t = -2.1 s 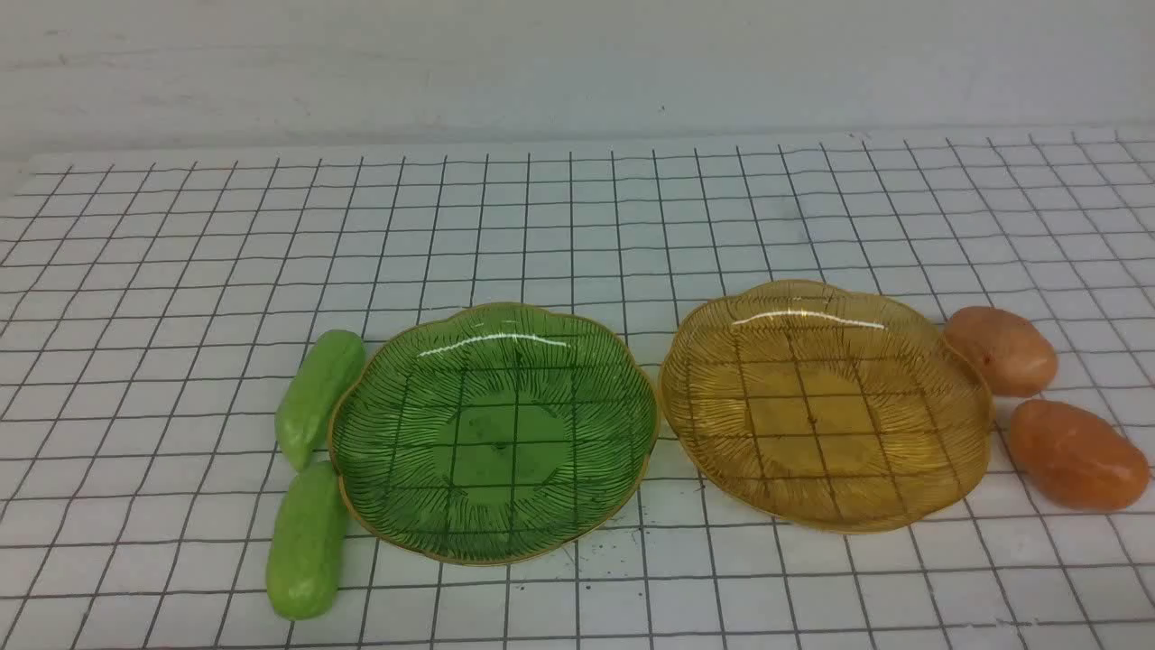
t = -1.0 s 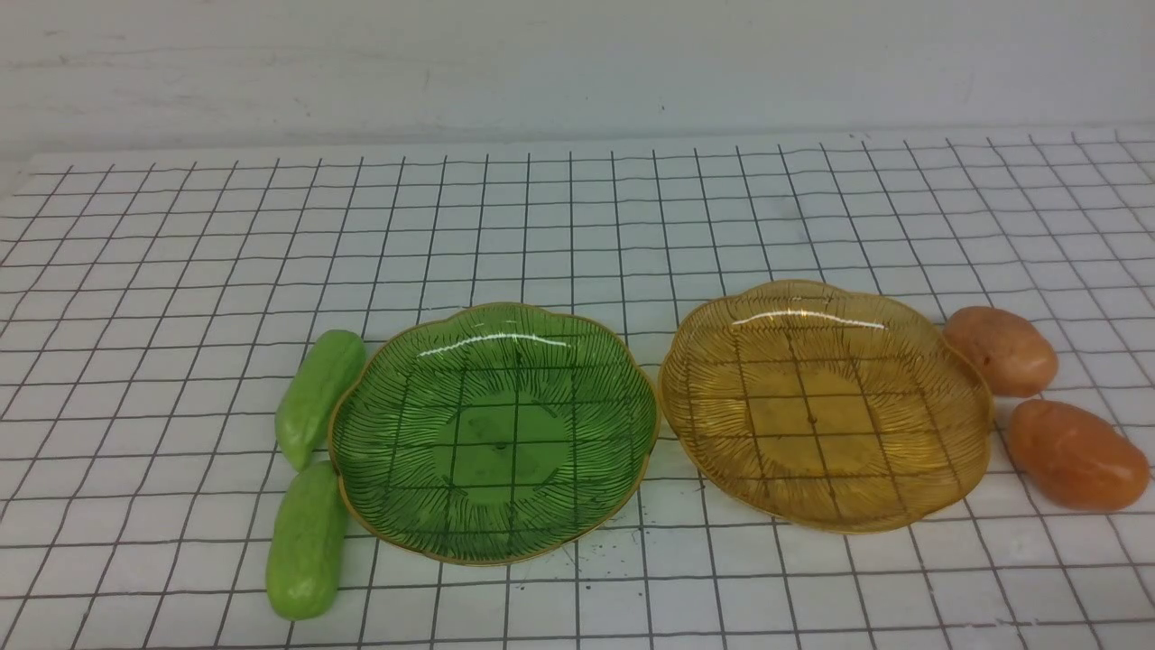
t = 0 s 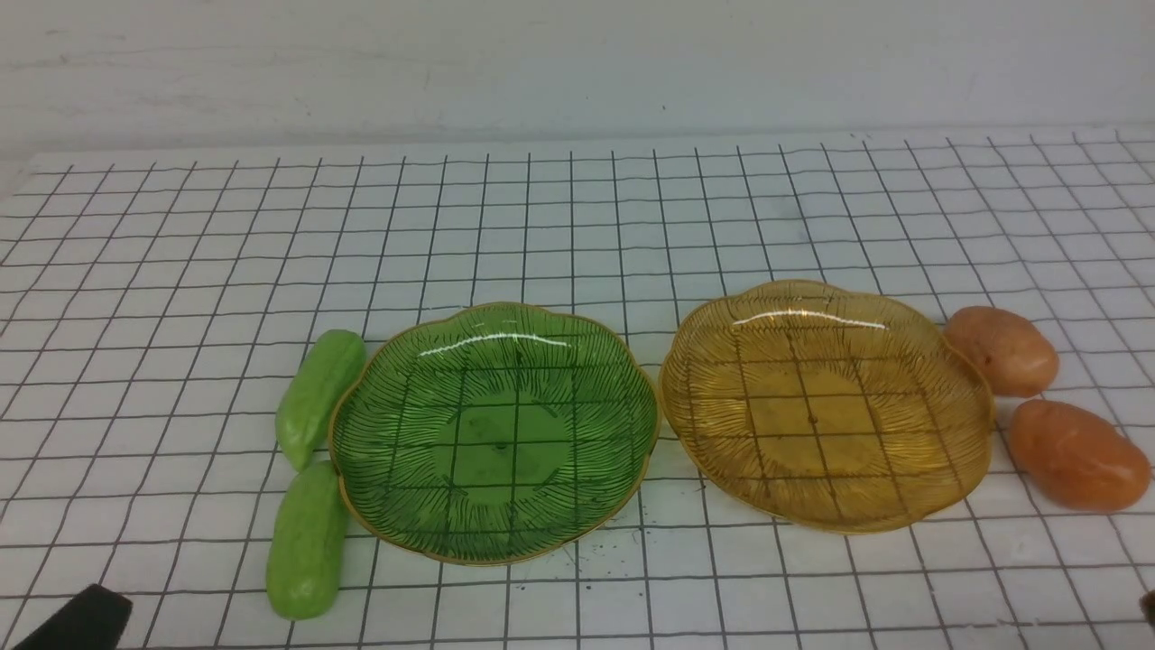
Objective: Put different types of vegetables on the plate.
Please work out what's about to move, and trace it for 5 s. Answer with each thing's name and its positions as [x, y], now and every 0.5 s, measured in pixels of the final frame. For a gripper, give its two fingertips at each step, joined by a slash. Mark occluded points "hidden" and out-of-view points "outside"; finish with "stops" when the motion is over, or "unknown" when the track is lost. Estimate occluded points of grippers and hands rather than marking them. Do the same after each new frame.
brown potato: [1077, 453] [1077, 453] [1077, 453] [1079, 454] [1081, 455] [1091, 442] [1080, 382] [892, 390] [806, 424] [774, 410] [772, 432]
robot's left gripper: [113, 608]/[113, 608] [209, 544]/[209, 544] [305, 567]/[305, 567] [304, 565]/[305, 565] [304, 567]/[304, 567] [304, 559]/[304, 559] [304, 555]/[304, 555] [300, 543]/[307, 544] [293, 544]/[314, 545] [293, 555]/[314, 557] [294, 559]/[315, 561]
robot's right gripper: outside [1140, 584]/[1141, 584] [1042, 515]/[1045, 516] [1048, 439]/[1114, 421] [1035, 466]/[1116, 430] [1062, 487]/[1135, 447] [1010, 375]/[1095, 357] [855, 393]/[918, 381] [840, 302]/[922, 292] [974, 292]/[1061, 271] [980, 346]/[1058, 319]

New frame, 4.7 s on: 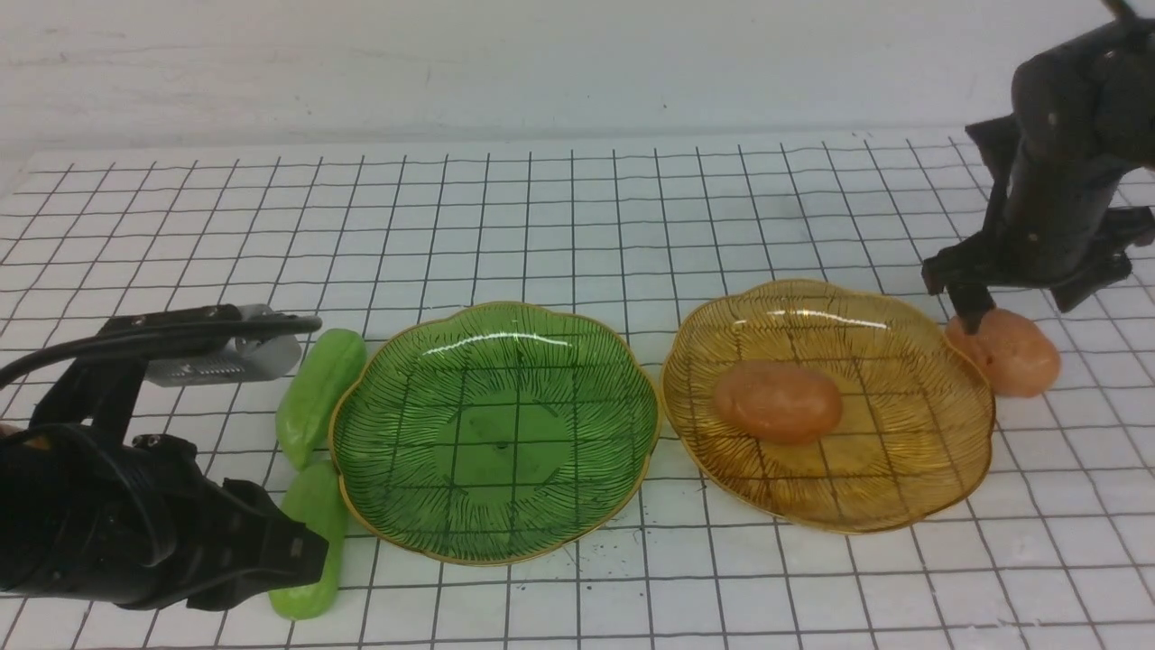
brown potato: [778, 401] [769, 453] [770, 450] stops
brown potato: [1002, 350] [1018, 348] [937, 328] [855, 307] [911, 384] [881, 397] [895, 411] [899, 414] [894, 407] stops
green cucumber: [307, 538] [307, 538] [307, 538] [307, 538] [307, 538] [307, 538] [303, 539] [283, 429] [364, 413] [509, 442] [567, 448]
robot's left gripper: [294, 559]/[315, 560] [294, 559]/[315, 561] [294, 561]/[315, 563] [289, 565]/[320, 568] [241, 529]/[285, 530] [225, 575]/[285, 565] [278, 584]/[339, 565] [210, 531]/[266, 525] [366, 423]/[418, 421] [311, 370]/[398, 368] [286, 338]/[359, 329]
robot's right gripper: [972, 327]/[1055, 306] [985, 351]/[1055, 326] [1000, 269]/[1073, 250] [828, 300]/[894, 290] [815, 350]/[907, 336] [906, 365]/[1007, 349] [911, 381]/[1002, 366] [911, 382]/[1002, 366] [898, 383]/[989, 370] [898, 383]/[989, 370] [891, 400]/[980, 388]

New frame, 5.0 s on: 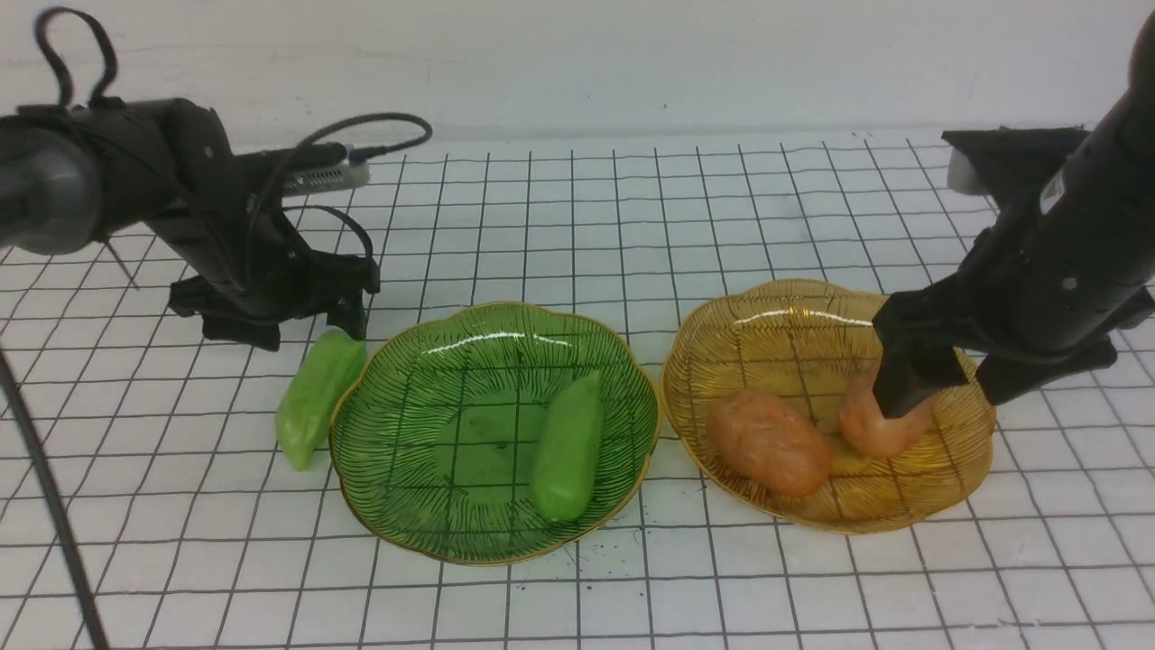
green cucumber: [319, 395] [314, 403] [287, 293] [386, 361] [448, 426] [427, 423] stops
robot's left gripper: [286, 338]/[359, 329] [307, 363]/[351, 358] [240, 224]/[294, 221] [424, 329]/[471, 327] [436, 340]/[496, 335] [437, 339]/[497, 334] [437, 338]/[497, 333] [470, 224]/[472, 224] [462, 179]/[462, 179] [399, 33]/[399, 33] outside
robot's right gripper: [891, 400]/[980, 388] [887, 408]/[975, 396] [886, 409]/[973, 395] [913, 384]/[940, 380] outside outside outside outside outside outside outside

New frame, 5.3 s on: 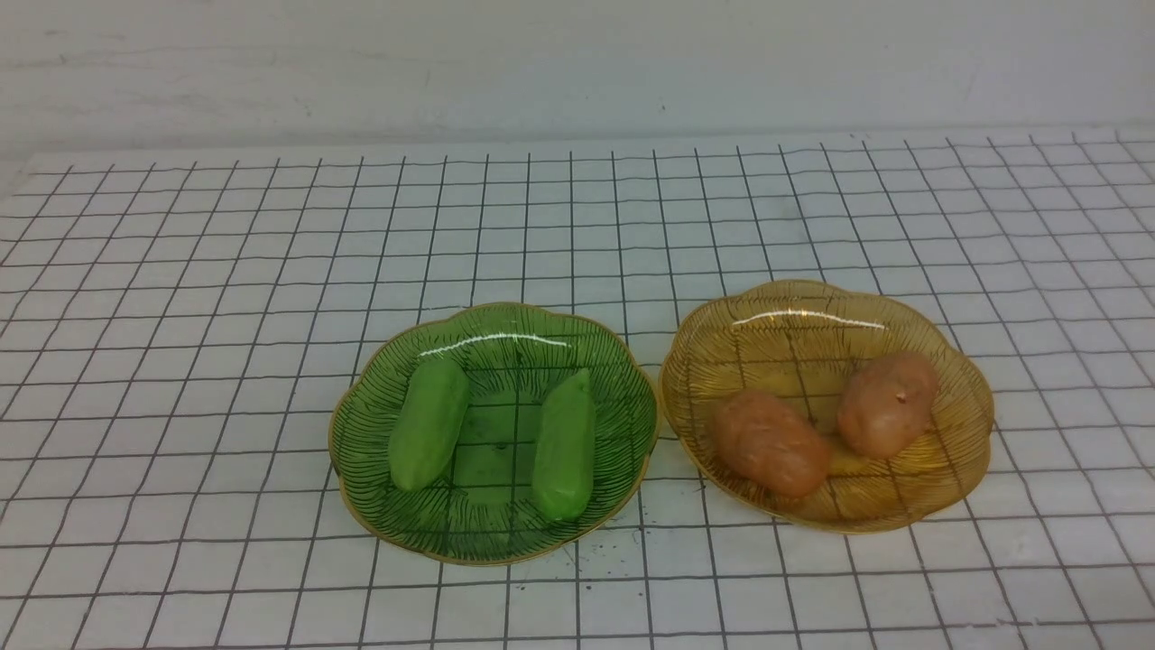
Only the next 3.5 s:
robot's left gripper: outside [134, 531]/[134, 531] [170, 647]/[170, 647] outside stops

